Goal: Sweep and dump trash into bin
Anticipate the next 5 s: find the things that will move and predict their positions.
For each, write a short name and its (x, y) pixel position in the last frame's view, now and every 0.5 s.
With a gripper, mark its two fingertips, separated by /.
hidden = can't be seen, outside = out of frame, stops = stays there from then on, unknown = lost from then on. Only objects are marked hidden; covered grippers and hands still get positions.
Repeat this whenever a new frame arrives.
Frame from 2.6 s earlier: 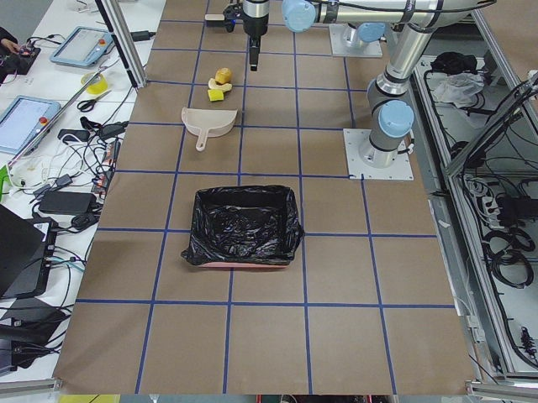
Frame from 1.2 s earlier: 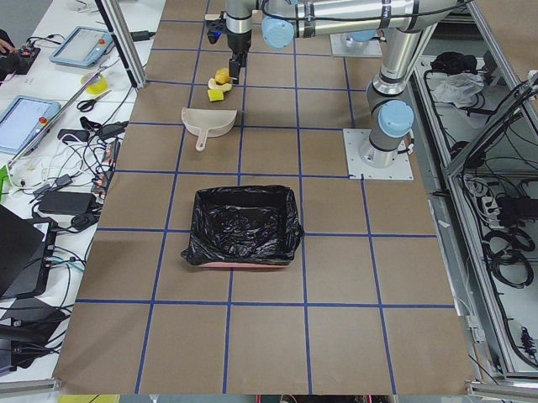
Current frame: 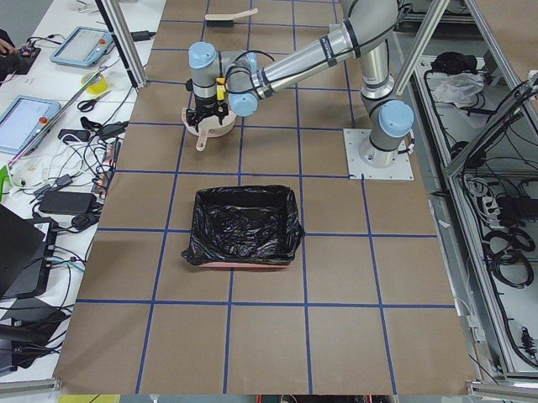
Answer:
hand brush with black bristles: (228, 18) (228, 18) (228, 18) (228, 18) (228, 18) (228, 18) (228, 18) (224, 21) (221, 24) (222, 32) (228, 45)
robot's left gripper: (197, 132)/(218, 126) (194, 135)/(216, 134) (193, 137)/(215, 137) (194, 140)/(211, 140) (198, 140)/(206, 141) stops
robot's right gripper: (253, 0)/outside (250, 9)/outside (249, 16)/(248, 6) (248, 18)/(247, 10) (248, 19)/(247, 12) (249, 20)/(248, 13) (249, 20)/(248, 14) (247, 17)/(247, 15) (242, 23)/(242, 20) (244, 39)/(245, 36) (253, 56)/(254, 53)

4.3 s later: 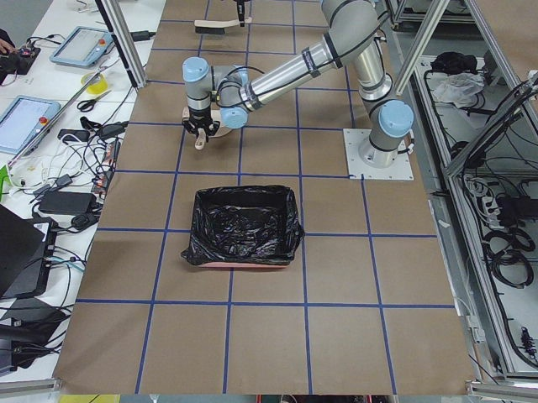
hand brush with black bristles: (219, 26) (225, 39) (231, 52) (235, 64) (232, 73) hidden hidden hidden hidden hidden hidden
yellow sponge piece: (216, 95) (216, 95) (216, 95) (215, 97) (212, 103) (210, 110) (207, 116) stops
robot's right gripper: (242, 30)/(242, 27) (248, 48)/(249, 45) (257, 61)/(258, 57) (261, 68)/(262, 65) (257, 78)/(258, 75) (250, 88)/(252, 84) (246, 95)/(248, 92) (245, 104)/(247, 101) (248, 109)/(250, 106) (250, 116)/(252, 113) (245, 102)/(247, 100)

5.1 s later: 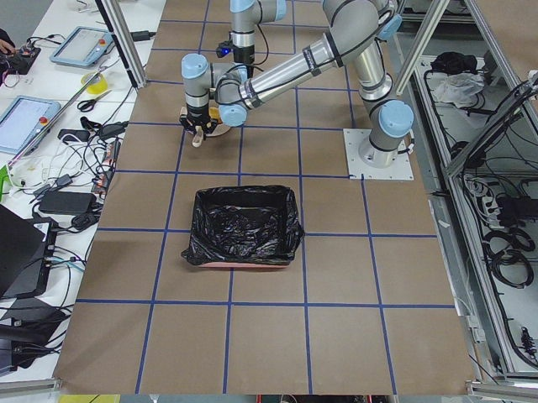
beige dustpan: (207, 122) (206, 117) (206, 112) (213, 123) (226, 149) (239, 177) (251, 207) (256, 221) (256, 228) (249, 229) (241, 228)
hand brush with black bristles: hidden hidden (215, 5) (219, 6) (227, 7) (230, 9) (230, 11) (230, 13) (230, 15) (232, 16) (236, 17)
yellow sponge piece: (205, 119) hidden hidden hidden (215, 160) (222, 177) (234, 206) (237, 218) (236, 222) (232, 221) (228, 218)
pale curved peel: hidden hidden (215, 110) hidden hidden hidden (264, 212) hidden hidden hidden (212, 213)
orange-yellow bread roll: (216, 113) (216, 108) (217, 104) (227, 116) (245, 142) (260, 167) (272, 190) hidden hidden hidden (245, 211)
robot's left gripper: (196, 138)/(204, 139) (197, 138)/(204, 138) (200, 135)/(208, 135) (207, 137)/(216, 137) (220, 172)/(231, 172) (234, 207)/(246, 206) (242, 233)/(255, 233) (246, 243)/(259, 242) (237, 245)/(250, 244) (215, 246)/(229, 247) (203, 231)/(216, 233)
robot's right gripper: (244, 98)/(247, 96) (238, 67)/(241, 64) (239, 24)/(240, 21) (247, 2)/outside (253, 6)/(253, 3) (253, 9)/(254, 6) (252, 12)/(252, 9) (251, 15)/(251, 12) stops

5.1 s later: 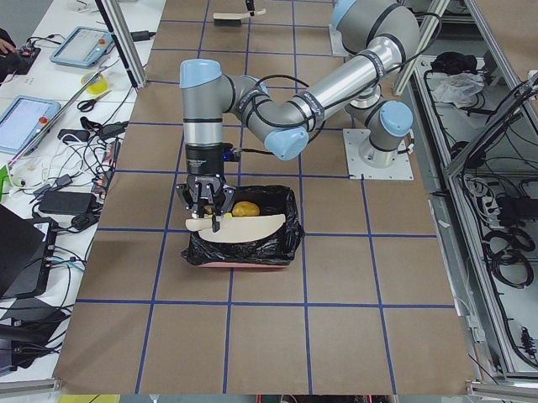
beige dustpan: (240, 228) (233, 218) (227, 207) (220, 188) (212, 160) (204, 134) (201, 130) (199, 126) (200, 124) (204, 123) (209, 123)
yellow sponge piece: (227, 217) (234, 230) (242, 243) (245, 249) stops
robot's left gripper: (202, 229)/(215, 231) (206, 217)/(219, 218) (200, 210)/(213, 211) (168, 172)/(179, 177) (159, 135)/(167, 141) (176, 137)/(184, 142) (186, 137)/(194, 139) (192, 139)/(200, 140) (195, 139)/(204, 140) (199, 137)/(207, 138) (200, 139)/(208, 140)
robot's right gripper: (252, 18)/(252, 12) (249, 12)/(250, 2) outside outside outside outside stops

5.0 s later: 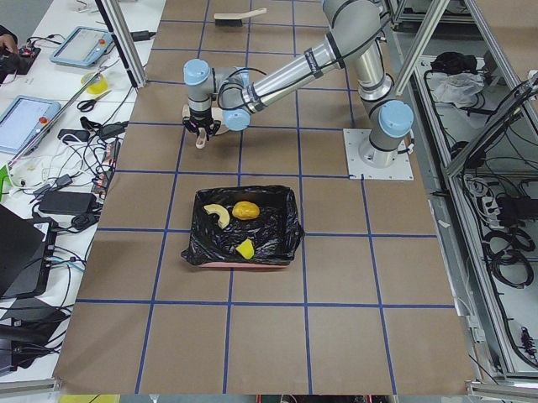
robot's left gripper: (200, 139)/(208, 140) (201, 141)/(209, 142) (197, 137)/(214, 138) (206, 117)/(224, 116) (227, 95)/(245, 89) (246, 89)/(261, 75) (255, 82)/(259, 65) (251, 73)/(252, 57) (247, 74)/(247, 57) stops

